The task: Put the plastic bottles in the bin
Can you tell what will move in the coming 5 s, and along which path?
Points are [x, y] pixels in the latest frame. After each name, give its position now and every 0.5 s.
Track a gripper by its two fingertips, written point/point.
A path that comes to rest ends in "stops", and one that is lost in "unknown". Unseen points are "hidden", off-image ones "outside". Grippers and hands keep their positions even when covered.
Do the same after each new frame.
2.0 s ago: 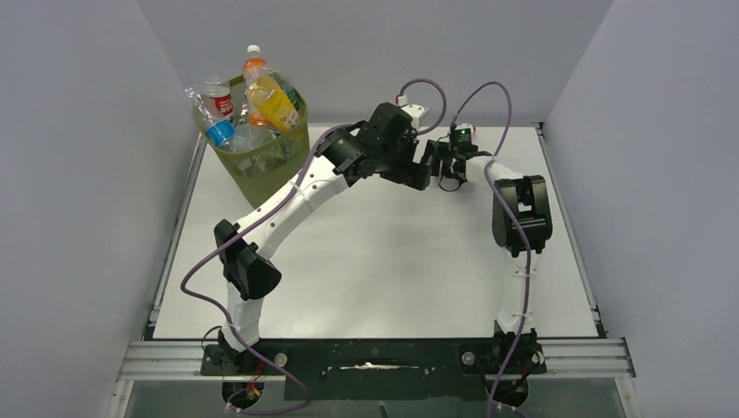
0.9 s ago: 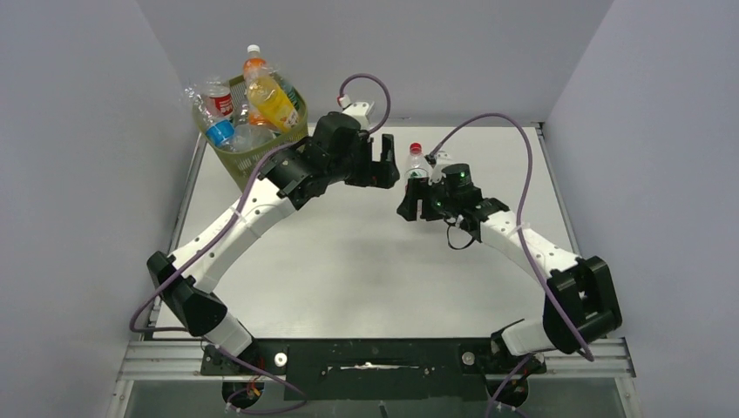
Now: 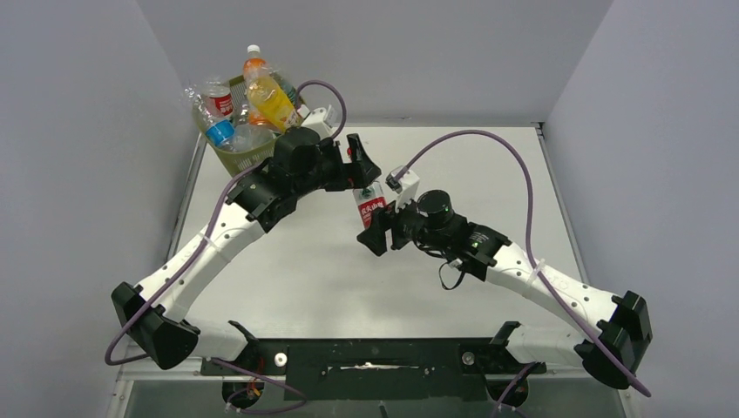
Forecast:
clear bottle with red label and red cap: [367, 195] [360, 187] [352, 193] [355, 191] [356, 184] [353, 173] [314, 139] [263, 97] [234, 80] [206, 64] [216, 66]
robot's left gripper: [348, 172]/[379, 170] [337, 174]/[368, 171] [345, 180]/[372, 177] [355, 180]/[373, 177] [358, 173]/[375, 171] [354, 164]/[372, 163] [343, 147]/[362, 146] [272, 85]/[294, 82] [162, 43]/[190, 34] [176, 48]/[200, 40] [201, 56]/[223, 52]
robot's right gripper: [359, 235]/[379, 222] [350, 230]/[370, 215] [340, 235]/[360, 218] [343, 234]/[364, 218] [342, 230]/[367, 212] [339, 234]/[368, 212] [350, 231]/[380, 208] [358, 240]/[388, 219] [358, 242]/[388, 222] [362, 239]/[392, 221] [364, 235]/[394, 219]

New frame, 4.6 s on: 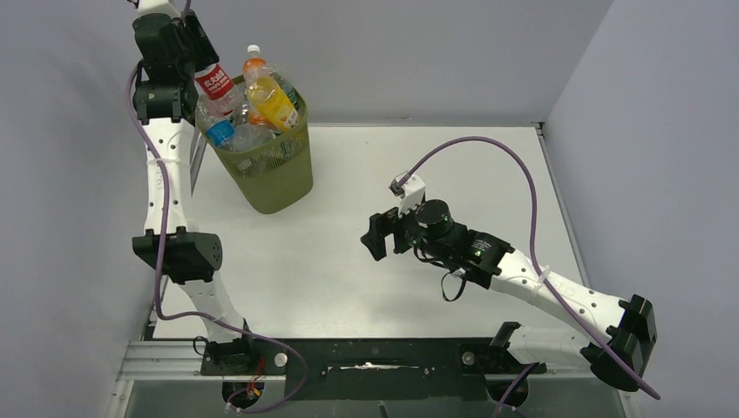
clear bottle with red label and red cap: [206, 65] [217, 66] [228, 68] [231, 67] [233, 66] [234, 65] [234, 63] [234, 61] [234, 59] hidden hidden
robot's left gripper: [182, 49]/[205, 41] [205, 54]/[227, 51] [207, 51]/[233, 49] [213, 49]/[247, 50] [222, 57]/[256, 59] [235, 71]/[256, 71] [236, 82]/[256, 81] [237, 91]/[256, 89] [238, 94]/[257, 92] [245, 105]/[262, 103] [242, 103]/[267, 98]
robot's right gripper: [363, 237]/[393, 220] [364, 238]/[394, 221] [365, 239]/[395, 223] [364, 239]/[393, 223] [364, 240]/[392, 224] [365, 243]/[393, 227] [365, 244]/[394, 229] [364, 247]/[393, 232] [355, 216]/[385, 201] stops

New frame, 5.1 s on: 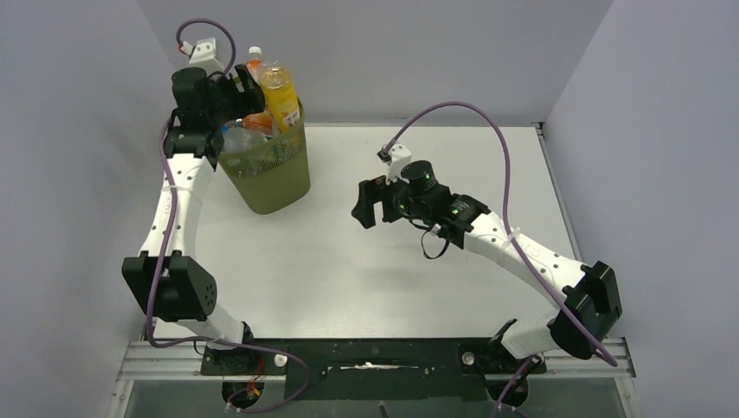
clear bottle with red label and red cap: hidden hidden hidden hidden [220, 139] [216, 139] [212, 140] [189, 108] [176, 53] [218, 74] [234, 80]
green mesh bin: [256, 146] [256, 146] [256, 146] [262, 143] [270, 139] stops
robot's left gripper: [236, 95]/[263, 91] [147, 95]/[182, 76] [137, 153]/[157, 125] [194, 156]/[209, 133] [210, 150]/[228, 130] [203, 151]/[223, 134] [208, 156]/[220, 147] [190, 135]/[203, 124] [167, 80]/[183, 68] [221, 105]/[230, 94] [236, 111]/[245, 99]
robot's right gripper: [354, 212]/[383, 199] [354, 218]/[382, 205] [355, 223]/[383, 210] [360, 222]/[387, 211] [366, 220]/[392, 211] [367, 221]/[393, 214] [368, 225]/[393, 218] [366, 227]/[390, 220] [354, 236]/[379, 225] stops

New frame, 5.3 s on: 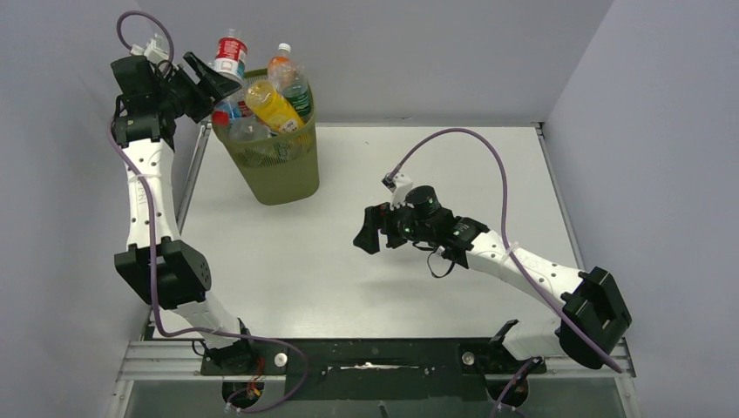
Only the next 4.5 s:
clear bottle with red label and red cap: [229, 73] [240, 82] [251, 91] stops
robot's left gripper: [222, 100]/[238, 85] [218, 104]/[237, 89] [199, 116]/[225, 101] [243, 197]/[265, 185] [232, 214]/[255, 201] [219, 231]/[245, 219] [219, 221]/[248, 209] [235, 222]/[267, 217] [235, 217]/[268, 213] [222, 223]/[254, 212]
robot's right gripper: [354, 241]/[380, 230] [355, 242]/[381, 231] [367, 237]/[396, 227] [449, 227]/[484, 230] [508, 224]/[541, 239] [505, 219]/[538, 231] [498, 214]/[532, 221] stops

